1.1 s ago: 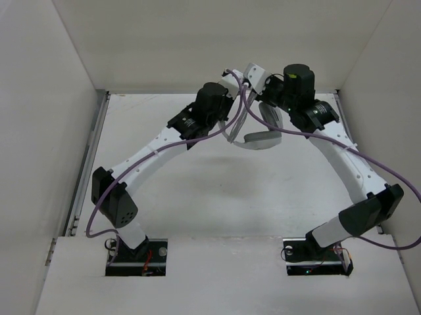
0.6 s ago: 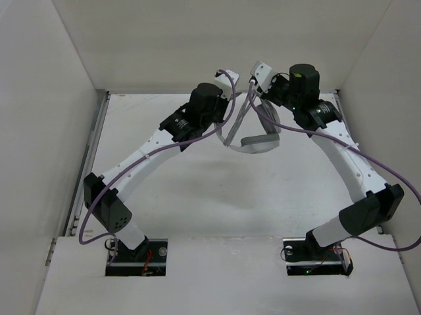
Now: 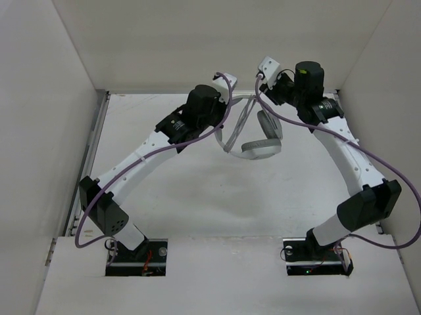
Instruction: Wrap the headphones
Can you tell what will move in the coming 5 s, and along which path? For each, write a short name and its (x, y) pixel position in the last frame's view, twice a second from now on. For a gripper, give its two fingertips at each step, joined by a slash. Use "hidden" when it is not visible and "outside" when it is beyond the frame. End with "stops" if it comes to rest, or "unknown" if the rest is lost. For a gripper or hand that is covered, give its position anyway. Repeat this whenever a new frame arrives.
white-grey headphones with cable: (249, 127) (247, 129) (243, 128) (236, 127) (231, 129) (231, 126) stops
robot's left gripper: (223, 110)/(225, 111) (223, 116)/(226, 117) (216, 115)/(219, 116) (210, 115)/(213, 116) (206, 125)/(209, 125) (208, 120)/(210, 120) (204, 121)/(209, 121) (199, 117)/(212, 118) (172, 87)/(195, 92) (106, 124)/(133, 124) (85, 140)/(112, 135)
robot's right gripper: (265, 89)/(271, 81) (260, 94)/(266, 85) (265, 97)/(272, 87) (271, 111)/(278, 104) (277, 107)/(286, 101) (283, 109)/(291, 104) (288, 109)/(296, 105) (296, 109)/(306, 105) (309, 123)/(319, 121) (315, 137)/(336, 140) (330, 139)/(353, 143)

